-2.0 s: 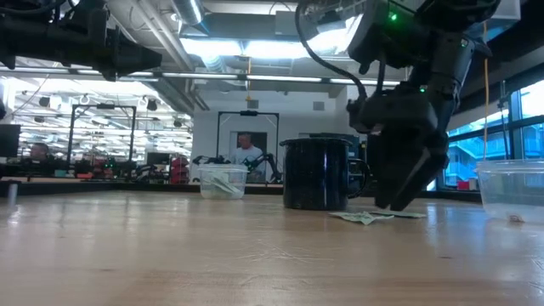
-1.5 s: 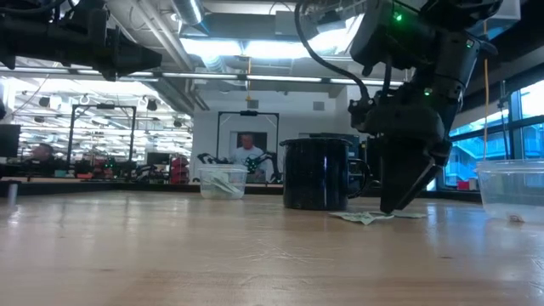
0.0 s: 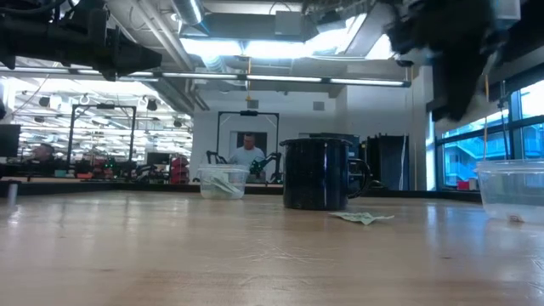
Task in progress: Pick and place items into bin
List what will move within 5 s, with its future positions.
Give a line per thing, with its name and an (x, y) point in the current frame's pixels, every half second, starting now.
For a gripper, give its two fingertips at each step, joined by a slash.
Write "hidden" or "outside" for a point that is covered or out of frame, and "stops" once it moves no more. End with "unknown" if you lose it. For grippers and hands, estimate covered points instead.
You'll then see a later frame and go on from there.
flat pale green packet: (468, 111) (519, 139) (528, 171) (524, 186) (520, 209) stops
crinkled pale green packet: (361, 218) (361, 218) (361, 218) (361, 218) (361, 218) (361, 218) (361, 218) (361, 218) (361, 217) (381, 198) (436, 154)
robot's right gripper: (454, 128)/(454, 128) (501, 152)/(501, 152) (509, 186)/(510, 186) (504, 184)/(506, 185) (504, 147)/(511, 150) (391, 76)/(382, 80) (379, 172)/(364, 164) (379, 219)/(362, 207) (374, 235)/(367, 229) (368, 230)/(367, 229) (361, 126)/(360, 126)

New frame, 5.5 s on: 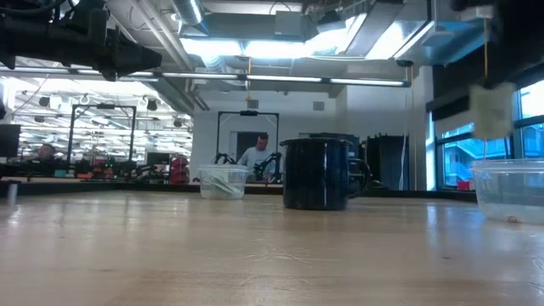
crinkled pale green packet: (491, 110) (517, 140) (526, 164) (520, 184) (517, 192) stops
robot's right gripper: (482, 90)/(482, 90) (522, 123)/(522, 123) (516, 156)/(516, 156) (516, 158)/(516, 157) (534, 148)/(533, 147) outside outside outside outside outside outside

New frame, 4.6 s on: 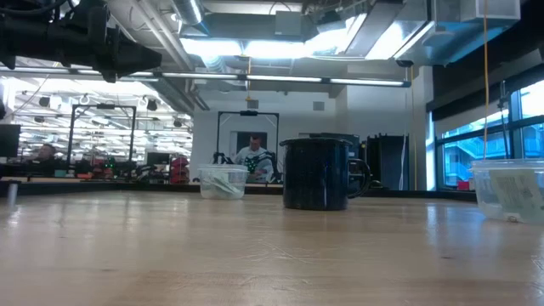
robot's left gripper: (161, 64)/(162, 60) (161, 64)/(162, 60) (161, 64)/(162, 60) (161, 64)/(162, 60) (161, 64)/(162, 60) (161, 64)/(162, 60) (158, 65)/(160, 61) (147, 65)/(150, 61) stops
robot's right gripper: outside outside (528, 103)/(528, 103) (519, 182)/(519, 182) (515, 187)/(513, 185) (496, 127)/(495, 129) (375, 66)/(375, 74) (414, 55)/(410, 65) (439, 43)/(433, 54) (437, 60)/(432, 68) (424, 82)/(421, 89)

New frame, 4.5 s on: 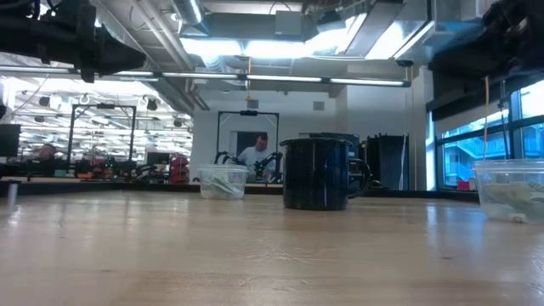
robot's left gripper: (143, 65)/(146, 60) (144, 65)/(146, 61) (144, 65)/(146, 61) (144, 65)/(146, 61) (146, 81)/(148, 77) (148, 87)/(150, 83) (151, 95)/(153, 92) stops
robot's right gripper: (437, 60)/(432, 68) (424, 82)/(421, 89) stops

